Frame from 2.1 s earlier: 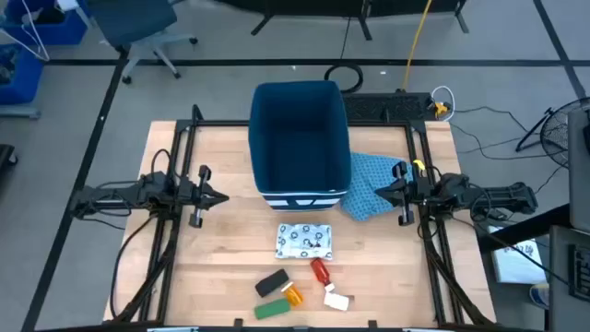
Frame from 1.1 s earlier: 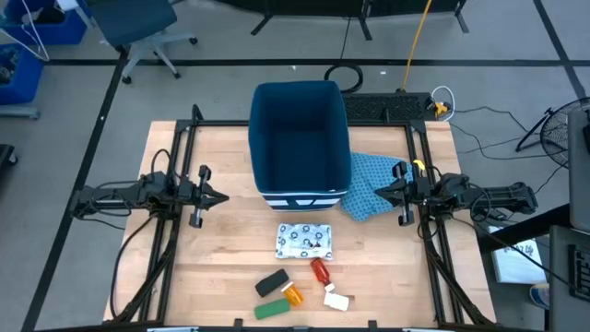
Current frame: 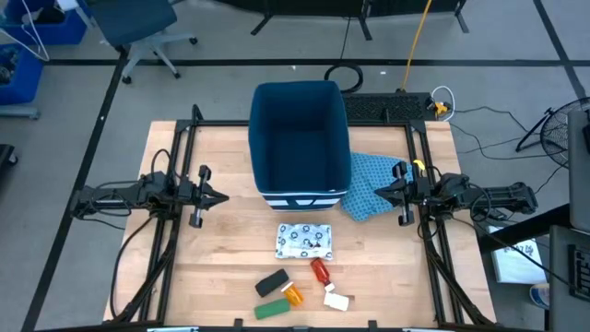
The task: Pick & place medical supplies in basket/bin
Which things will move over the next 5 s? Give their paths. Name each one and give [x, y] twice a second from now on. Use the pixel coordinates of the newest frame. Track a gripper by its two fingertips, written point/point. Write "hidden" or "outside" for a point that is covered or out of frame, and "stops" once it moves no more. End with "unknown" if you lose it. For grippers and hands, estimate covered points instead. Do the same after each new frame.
robot's left gripper: [229, 198]/[228, 199] [229, 198]/[228, 199] [229, 198]/[228, 199] [229, 198]/[228, 199] [229, 189]/[228, 190] [231, 188]/[231, 190] [246, 219]/[247, 220] [261, 272]/[262, 276] [267, 270]/[274, 290] stops

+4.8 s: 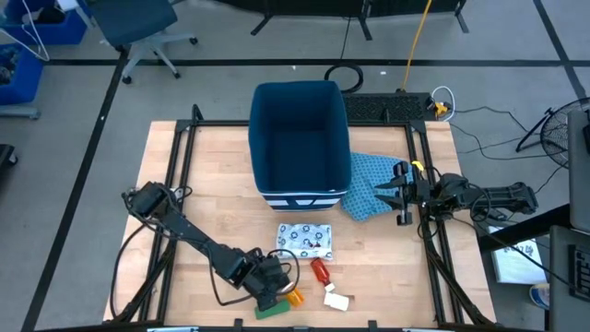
black bandage roll: [273, 283] [265, 261] [258, 239] [247, 215] [231, 187] [252, 154] [290, 139] [305, 141] hidden hidden [301, 179]
robot's left gripper: [269, 272]/[274, 291] [268, 265]/[270, 276] [259, 243]/[259, 252] [243, 212]/[241, 222] [231, 191]/[231, 200] [242, 144]/[244, 153] [305, 125]/[305, 134] [299, 150]/[299, 157] [295, 171]/[294, 178] [288, 182]/[287, 189] [297, 177]/[295, 187]

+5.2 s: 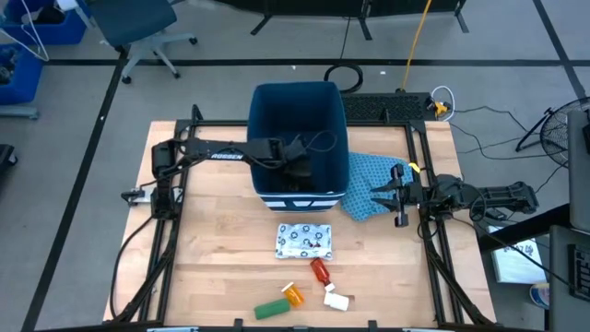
robot's left gripper: [301, 171]/[298, 186] [309, 136]/[307, 161] [261, 139]/[262, 150] [250, 183]/[250, 184] [247, 201]/[246, 202] [244, 203]/[244, 203] [244, 203]/[244, 205] [243, 199]/[243, 200] stops
robot's right gripper: [370, 200]/[370, 193] [370, 200]/[370, 193] [370, 199]/[370, 193] [372, 198]/[372, 191] [372, 198]/[371, 191] [372, 198]/[372, 195] [380, 198]/[380, 196] [352, 225]/[351, 223] [335, 287]/[333, 274] [336, 307]/[337, 288] [333, 312]/[337, 294]

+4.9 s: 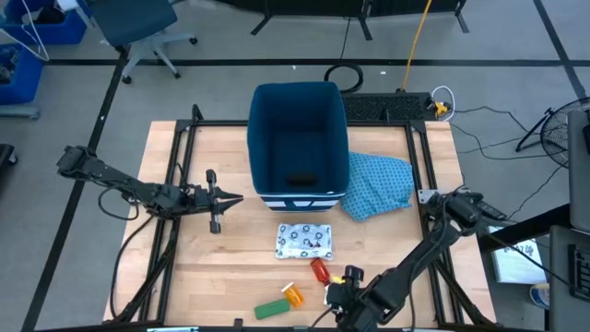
white gauze roll: [336, 302] [337, 303] [337, 301] [338, 300] [345, 287] [370, 235] [374, 222] [376, 223] [382, 214] [333, 113] [307, 140]
robot's right gripper: [333, 312]/[337, 294] [339, 315]/[341, 297] [341, 313]/[341, 297] [338, 313]/[336, 298] [348, 286]/[342, 272] [371, 241]/[367, 228] [369, 226]/[367, 213] [373, 231]/[370, 219] [376, 220]/[373, 206] [330, 122]/[333, 109] [307, 147]/[306, 136]

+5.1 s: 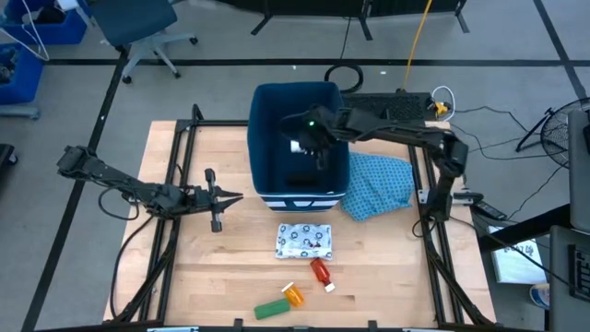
white gauze roll: [302, 146] [297, 153] [292, 160] [287, 168] [287, 179] [288, 187] [298, 188] [311, 196] stops
robot's right gripper: [306, 152]/[305, 142] [313, 176]/[310, 167] [308, 174]/[304, 165] [292, 173]/[289, 163] [298, 193]/[294, 184] [293, 186]/[290, 173] [308, 162]/[307, 146] [335, 150]/[335, 138] [365, 191]/[364, 191] [363, 205]/[363, 205] [367, 214]/[367, 214]

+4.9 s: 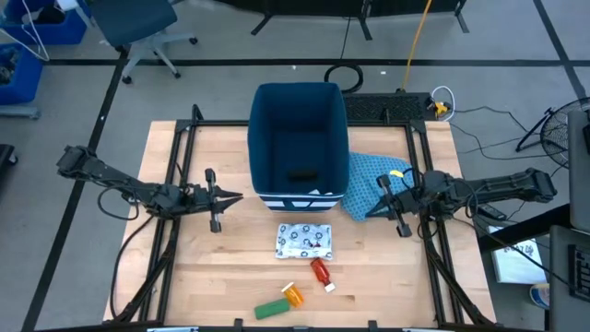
green bandage roll: [272, 309] [272, 309] [272, 309] [272, 309] [272, 309] [272, 309] [272, 309] [270, 299] [273, 286] [256, 239] [234, 207]
robot's left gripper: [243, 195]/[243, 197] [252, 225]/[252, 228] [273, 273]/[273, 276] [275, 288]/[276, 304] [279, 300]/[283, 325] [270, 294]/[276, 318] [264, 294]/[268, 316] [269, 293]/[270, 309] [273, 284]/[273, 289] [260, 234]/[259, 241] [236, 206]/[235, 212]

